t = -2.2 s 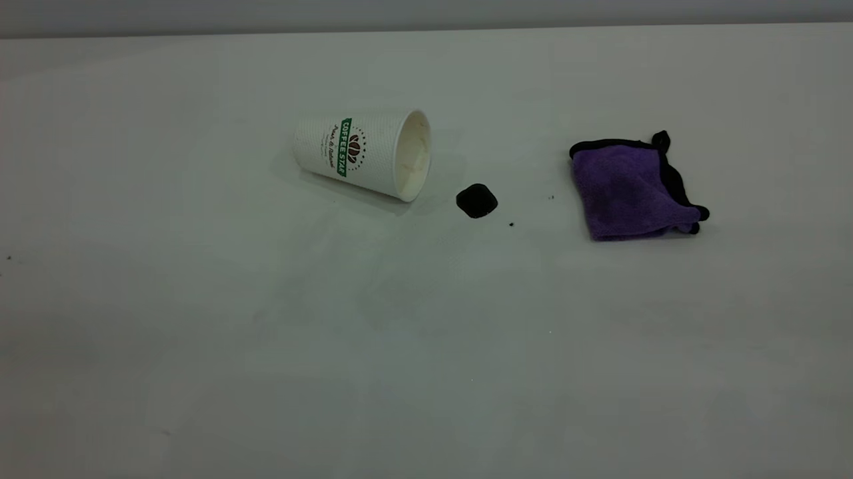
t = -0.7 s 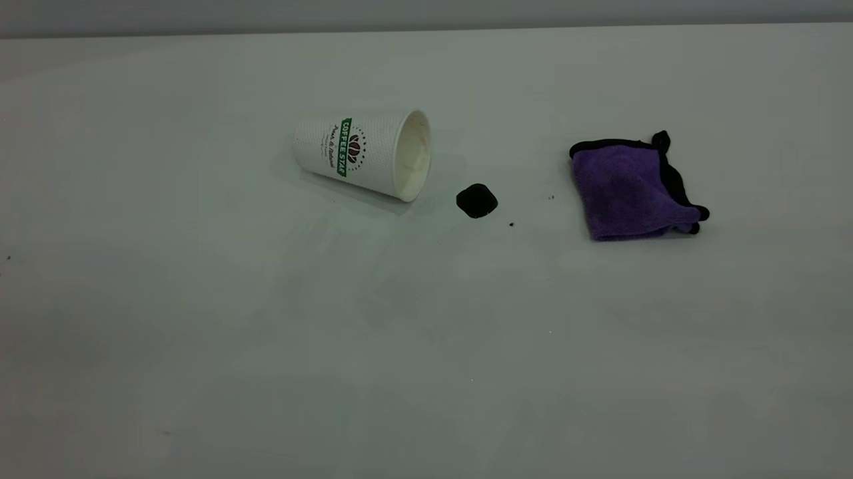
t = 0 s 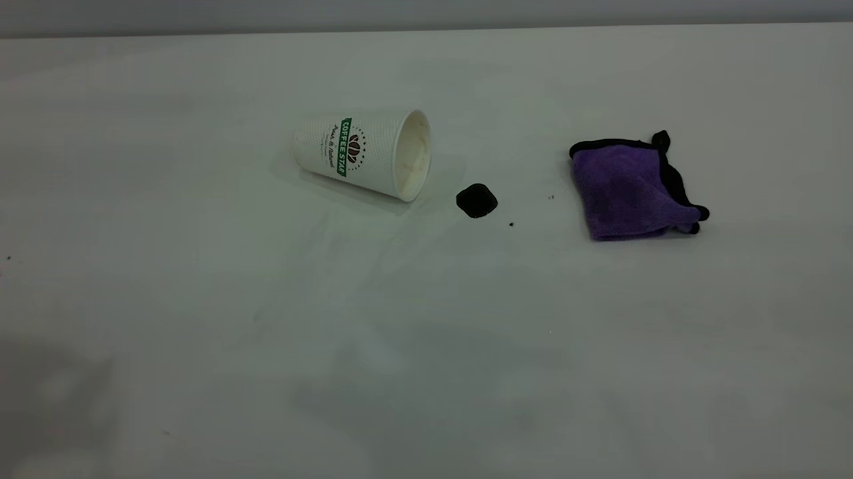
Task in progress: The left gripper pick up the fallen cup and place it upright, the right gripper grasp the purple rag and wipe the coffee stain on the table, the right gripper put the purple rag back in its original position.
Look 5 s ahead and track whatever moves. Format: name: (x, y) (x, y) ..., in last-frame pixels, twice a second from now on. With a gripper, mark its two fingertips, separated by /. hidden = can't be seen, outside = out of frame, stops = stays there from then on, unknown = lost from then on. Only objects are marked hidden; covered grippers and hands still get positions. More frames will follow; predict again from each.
white paper cup: (365, 153) (365, 153) (365, 153) (365, 153) (365, 153) (362, 153) (342, 130) (302, 105) (314, 120) (323, 132) (322, 135)
robot's left gripper: outside (169, 2)/(232, 3) (355, 48)/(414, 77) (381, 85)/(433, 117) (376, 95)/(425, 127) (354, 113)/(395, 140) (331, 92)/(331, 92) (262, 82)/(262, 82) (274, 108)/(274, 108) (289, 115)/(289, 115) (285, 114)/(288, 114)

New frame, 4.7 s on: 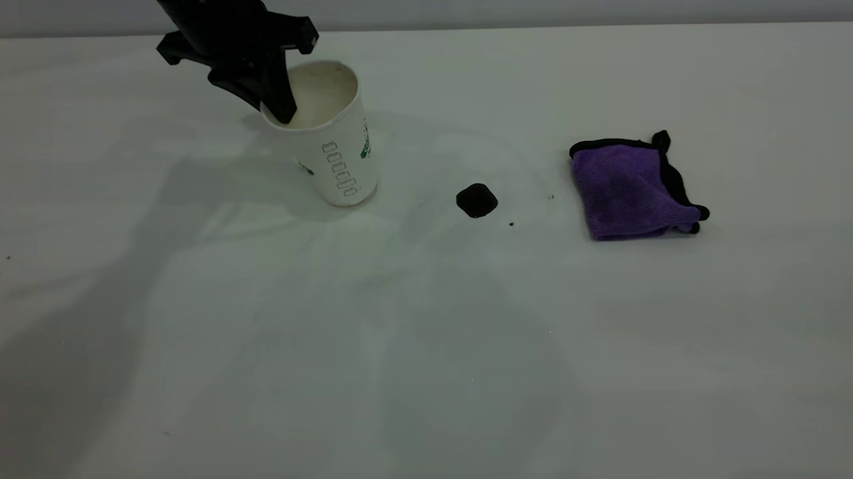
robot's left gripper: (287, 114)/(287, 114) (284, 113)/(290, 113) (273, 111)/(302, 110) (256, 5)/outside outside outside outside outside stops

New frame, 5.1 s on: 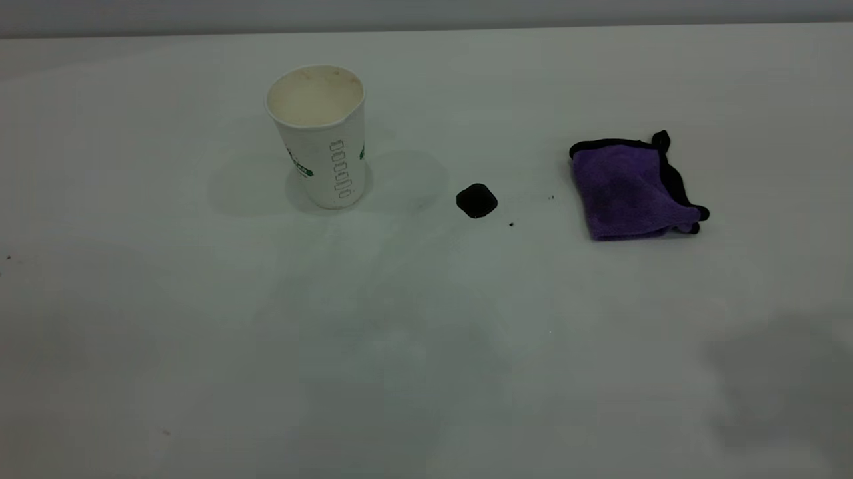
purple rag with black trim: (633, 189) (633, 189) (633, 189) (633, 190) (604, 185) (529, 174) (464, 212) (445, 260) (581, 200) (682, 181) (649, 191)
robot's right gripper: outside (715, 86)/(774, 66) (650, 152)/(701, 137) (621, 193)/(666, 179) (615, 190)/(621, 188) (535, 169)/(539, 167) (468, 215)/(471, 213) (428, 269)/(432, 266) (602, 192)/(606, 190) (688, 187)/(694, 186) (637, 184)/(668, 183)

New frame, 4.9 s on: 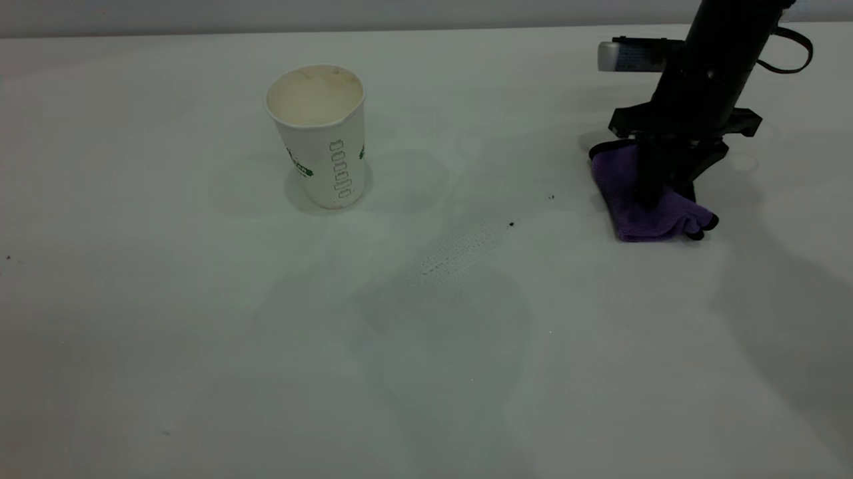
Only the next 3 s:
robot's right gripper: (643, 192)/(662, 191) (630, 69)/(673, 71) outside outside outside outside outside

